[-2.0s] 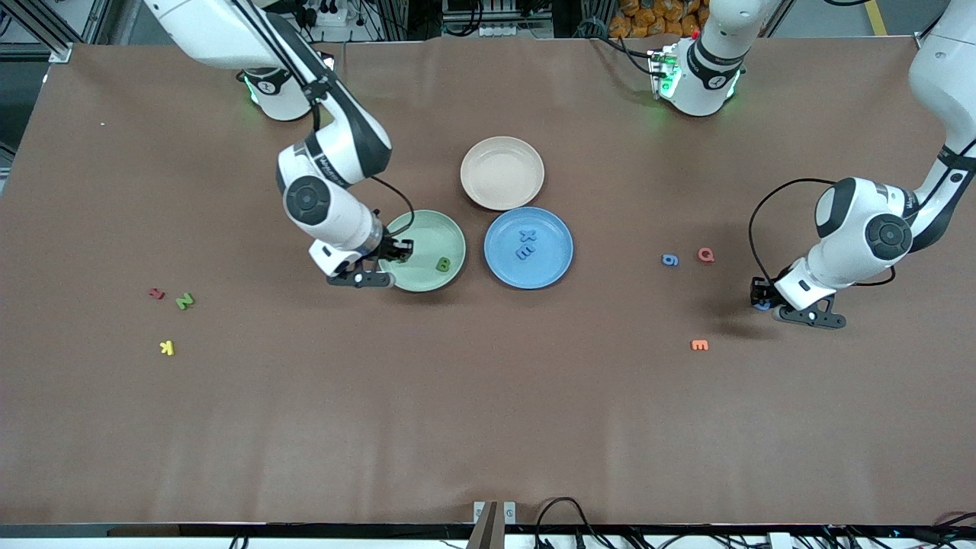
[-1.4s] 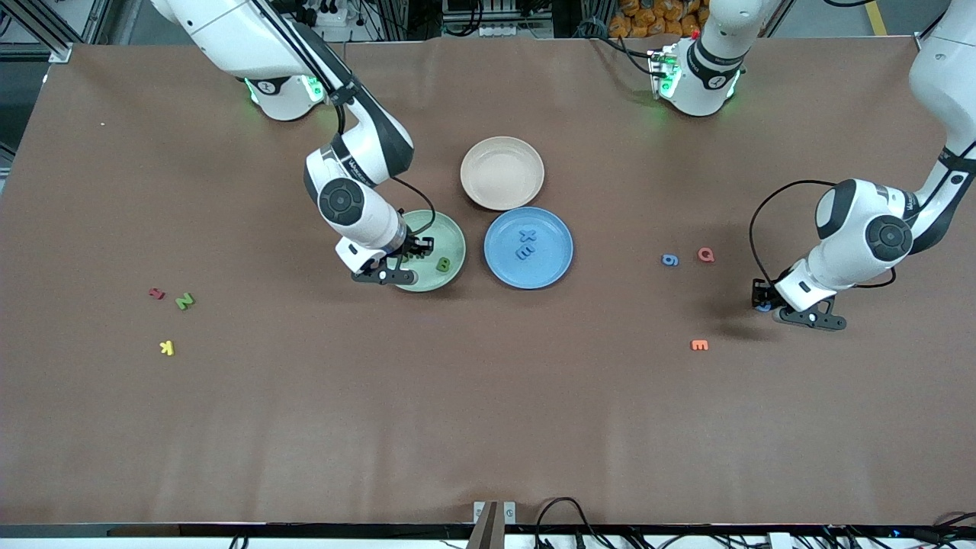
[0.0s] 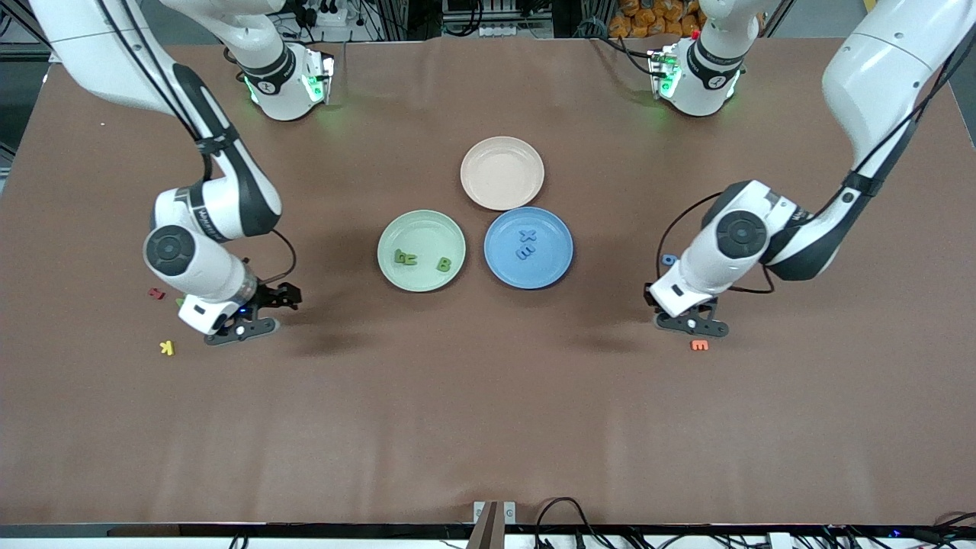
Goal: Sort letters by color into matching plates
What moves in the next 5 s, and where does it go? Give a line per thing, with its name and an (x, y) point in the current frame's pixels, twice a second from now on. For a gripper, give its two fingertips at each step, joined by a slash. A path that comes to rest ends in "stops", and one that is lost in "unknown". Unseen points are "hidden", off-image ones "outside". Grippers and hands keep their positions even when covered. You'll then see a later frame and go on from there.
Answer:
robot's left gripper: (659, 309)/(674, 312) (626, 298)/(641, 299) (592, 284)/(607, 285) (565, 271)/(580, 270) (543, 262)/(558, 260) (531, 254)/(546, 252) (515, 252)/(544, 247) (530, 263)/(569, 253) (549, 275)/(588, 264) (565, 280)/(605, 269) (575, 285)/(616, 276)
robot's right gripper: (253, 316)/(294, 306) (190, 322)/(231, 308) (167, 321)/(208, 303) (165, 315)/(203, 294) (162, 314)/(199, 292) (172, 319)/(208, 296) stops

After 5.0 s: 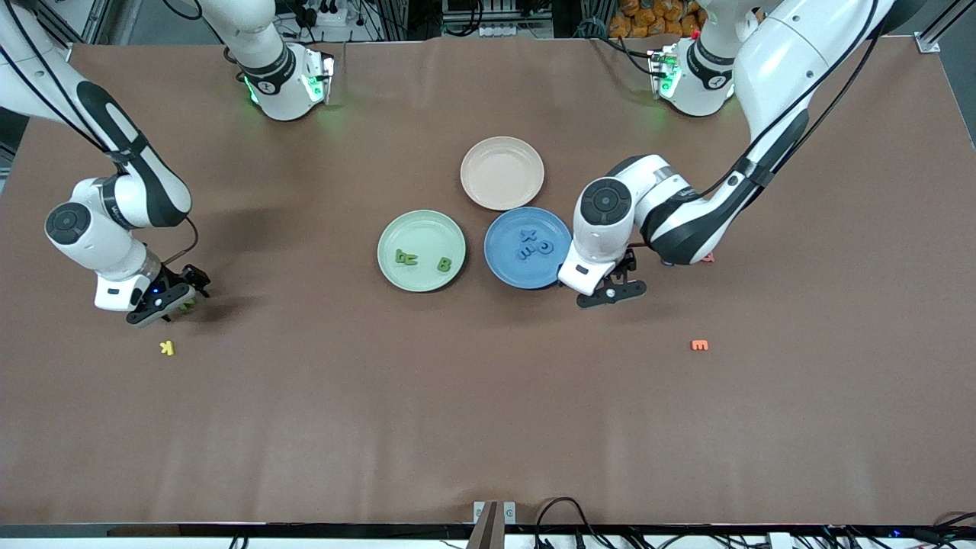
green letter N: (185, 300) (185, 300) (185, 300) (184, 301) (180, 306) (176, 310) (186, 314) (199, 318) hidden hidden hidden
robot's left gripper: (574, 284)/(615, 275) (592, 289)/(634, 285) (626, 292)/(668, 293) (647, 290)/(690, 293) (659, 287)/(701, 293) (660, 277)/(702, 283) (659, 269)/(699, 275) (656, 262)/(695, 268) stops
robot's right gripper: (169, 317)/(205, 296) (163, 316)/(199, 295) (166, 314)/(199, 295) (168, 315)/(196, 299) (172, 314)/(188, 305) (171, 317)/(184, 309) (171, 317)/(184, 309) (186, 326)/(200, 320) (229, 316)/(243, 312) (279, 296)/(293, 295) (329, 281)/(343, 280)

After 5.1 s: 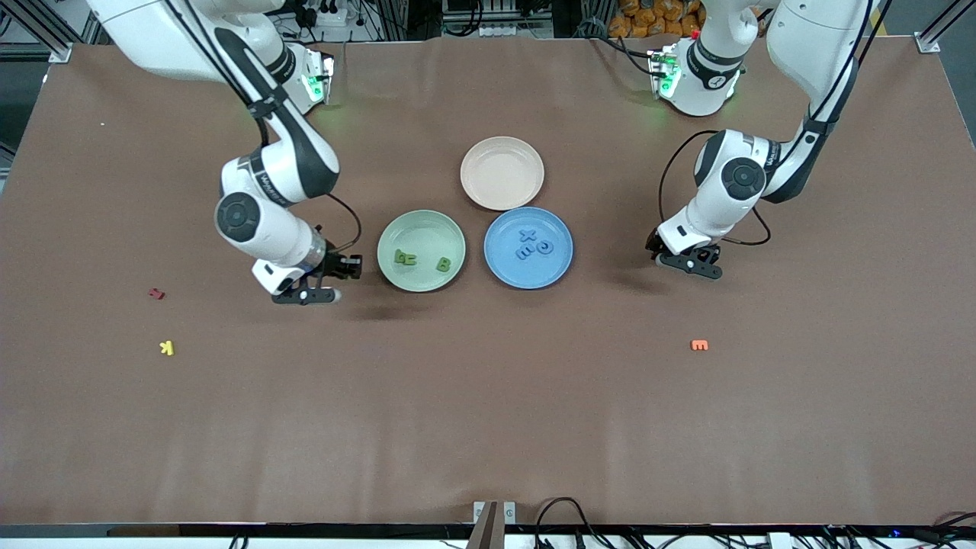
blocky blue letter: hidden hidden hidden hidden hidden hidden (608, 262) hidden hidden hidden (534, 271)
robot's left gripper: (654, 257)/(687, 267) (654, 256)/(686, 265) (656, 257)/(684, 265) (663, 260)/(678, 265) (663, 264)/(678, 268) (634, 268)/(650, 271) (594, 260)/(610, 262) (555, 245)/(572, 247) (536, 235)/(553, 236) (515, 228)/(552, 231) (523, 236)/(569, 238)
robot's right gripper: (343, 275)/(356, 274) (389, 254)/(403, 253) (408, 252)/(424, 251) (388, 261)/(426, 259) (316, 297)/(356, 293) (229, 319)/(270, 314) (174, 316)/(215, 314) (141, 316)/(184, 317) (99, 297)/(149, 299) (58, 268)/(114, 270) (22, 209)/(84, 211)

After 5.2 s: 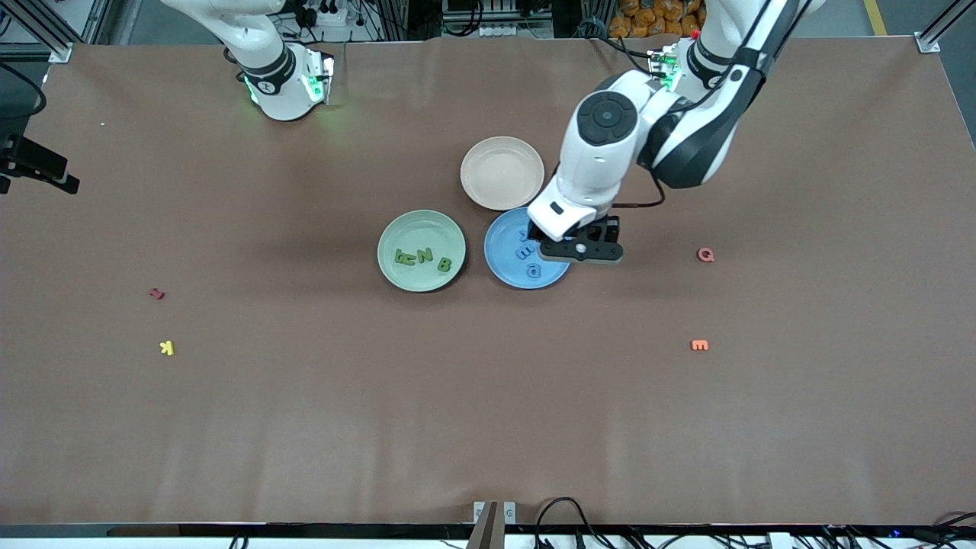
robot's left gripper: (545, 246)/(592, 249) (608, 260)/(659, 267) (679, 286)/(732, 290) (709, 271)/(768, 273) (742, 248)/(803, 252) (766, 226)/(830, 229) (778, 204)/(845, 207) (798, 185)/(866, 187) (799, 187)/(866, 188) (826, 191)/(892, 188) (835, 195)/(900, 191)
robot's right gripper: (12, 188)/(76, 188) (17, 206)/(78, 207) (40, 215)/(98, 218) (28, 216)/(88, 218) (18, 223)/(79, 226) (18, 224)/(80, 227) (46, 229)/(108, 228) (51, 230)/(113, 230) stops

